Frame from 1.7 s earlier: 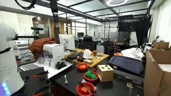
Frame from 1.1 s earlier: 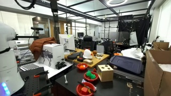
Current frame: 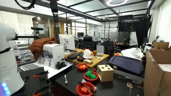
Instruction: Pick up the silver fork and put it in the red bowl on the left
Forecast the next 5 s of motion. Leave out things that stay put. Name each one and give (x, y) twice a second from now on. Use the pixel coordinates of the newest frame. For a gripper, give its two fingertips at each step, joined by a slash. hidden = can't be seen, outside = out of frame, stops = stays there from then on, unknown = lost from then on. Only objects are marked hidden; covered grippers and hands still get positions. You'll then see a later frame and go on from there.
gripper: (58, 21)/(57, 22) (70, 26)/(67, 26) (84, 34)/(79, 33) (88, 41)/(83, 39) (91, 48)/(85, 46) (96, 56)/(89, 53) (97, 58)/(90, 55) (96, 60)/(88, 57) (93, 63)/(86, 61) (90, 65)/(84, 63) (88, 67)/(83, 64)

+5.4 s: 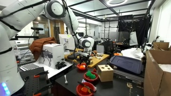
gripper: (86, 68)/(81, 64) (84, 69)/(79, 65) (83, 68)/(78, 65) (83, 68)/(78, 65) (83, 68)/(78, 65) (83, 70)/(77, 66) (79, 72)/(73, 69) (74, 75)/(68, 72) (74, 77)/(67, 74) (73, 77)/(66, 75) (70, 79)/(63, 77)

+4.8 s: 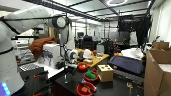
silver fork: (66, 79) (66, 79) (66, 79) (66, 79) (66, 79) (66, 79) (66, 79) (66, 79) (67, 79) (71, 79) (74, 79)
gripper: (72, 78)/(65, 76) (68, 78)/(61, 77) (71, 79)/(64, 79) (71, 79)/(64, 79) (70, 79)/(63, 78) (70, 79)/(62, 78) (69, 80)/(62, 79) (70, 80)/(63, 80) (75, 79)/(68, 80) (82, 78)/(75, 80) (82, 79)/(75, 80)

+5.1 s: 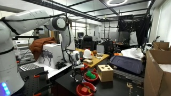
silver fork: (74, 79) (79, 78) (79, 78) (79, 77) (79, 77) (81, 76) (83, 72) (82, 68) (83, 66) stops
gripper: (82, 79)/(75, 80) (82, 79)/(79, 80) (80, 79)/(79, 79) (79, 78)/(78, 78) (80, 79)/(79, 79) (81, 78)/(80, 78) (83, 75)/(82, 74) (83, 69)/(82, 69) (83, 66)/(83, 65) stops

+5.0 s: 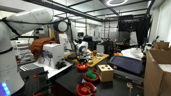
silver fork: (83, 65) (83, 64) (84, 65) (85, 65) (85, 64) (87, 65) (88, 65) (86, 63) (84, 62) (82, 62) (81, 63)
gripper: (83, 65)/(82, 66) (83, 64)/(82, 65) (85, 66)/(84, 66) (85, 66)/(84, 66) (86, 66)/(85, 66) (88, 68)/(88, 68) (89, 67)/(89, 67) (87, 65)/(87, 65) (85, 64)/(84, 64) (82, 63)/(81, 63) (81, 63)/(81, 63)

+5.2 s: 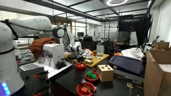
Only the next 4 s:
silver fork: (81, 63) (83, 64) (83, 64) (84, 64) stops
gripper: (82, 63)/(81, 64) (84, 64)/(83, 64) (86, 64)/(83, 65) (89, 64)/(84, 66) (94, 68)/(88, 70) (93, 74)/(86, 74) (89, 73)/(81, 73) (78, 69)/(71, 68) (72, 62)/(65, 61)

